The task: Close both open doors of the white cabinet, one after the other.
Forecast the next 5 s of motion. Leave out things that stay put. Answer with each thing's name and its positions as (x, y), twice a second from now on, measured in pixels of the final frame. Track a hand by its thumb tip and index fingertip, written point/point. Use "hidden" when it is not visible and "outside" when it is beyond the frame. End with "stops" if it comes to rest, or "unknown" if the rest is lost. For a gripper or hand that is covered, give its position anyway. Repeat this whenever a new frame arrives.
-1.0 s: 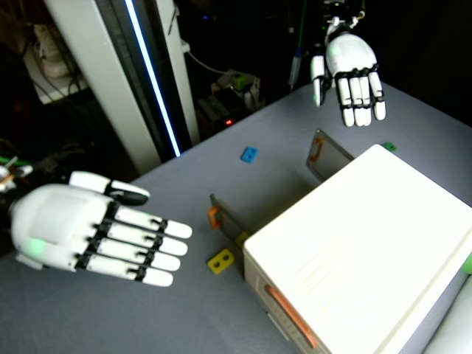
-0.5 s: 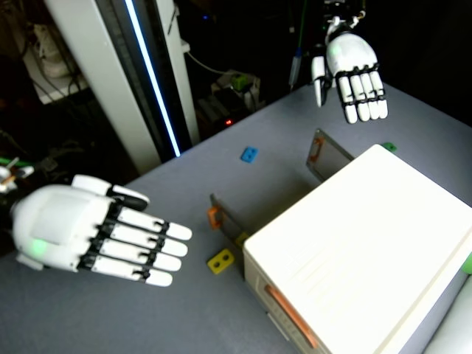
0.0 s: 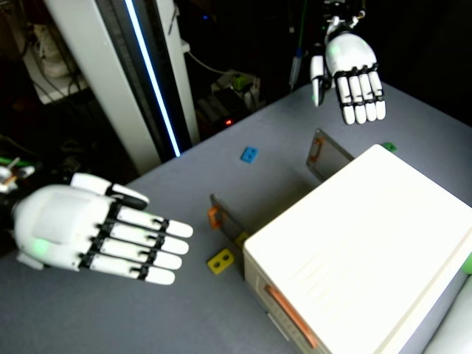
transparent cabinet door with orange handle: (329, 159) (329, 159) (327, 161) (325, 162) (324, 164) (324, 164) (324, 164) (324, 164) (321, 167) (320, 172) (319, 175)
right robot hand: (317, 106)/(350, 124) (310, 113)/(340, 131) (305, 117)/(334, 135) (300, 122)/(327, 140) (299, 124)/(325, 141) (304, 117)/(332, 134) (304, 120)/(331, 141) (303, 124)/(329, 145) (297, 129)/(320, 149) (293, 135)/(310, 154) (289, 141)/(306, 162)

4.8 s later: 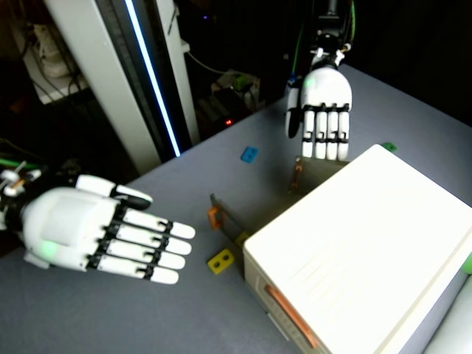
transparent cabinet door with orange handle: (229, 224) (229, 224) (229, 224) (230, 223) (232, 223) (233, 222) (242, 218) (252, 213) (271, 215) hidden hidden
left robot hand: (152, 201)/(195, 234) (152, 201)/(195, 233) (153, 200)/(195, 233) (154, 200)/(197, 232) (164, 196)/(209, 223) (175, 192)/(222, 214) (186, 186)/(234, 205) (197, 180)/(246, 196) (210, 176)/(261, 190) (214, 172)/(267, 186) (213, 169)/(267, 184)
right robot hand: (290, 137)/(307, 157) (287, 146)/(304, 169) (285, 154)/(302, 179) (287, 150)/(305, 174) (301, 131)/(324, 149) (314, 111)/(344, 124) (318, 105)/(350, 116) (319, 103)/(353, 112) (321, 102)/(355, 111) stops

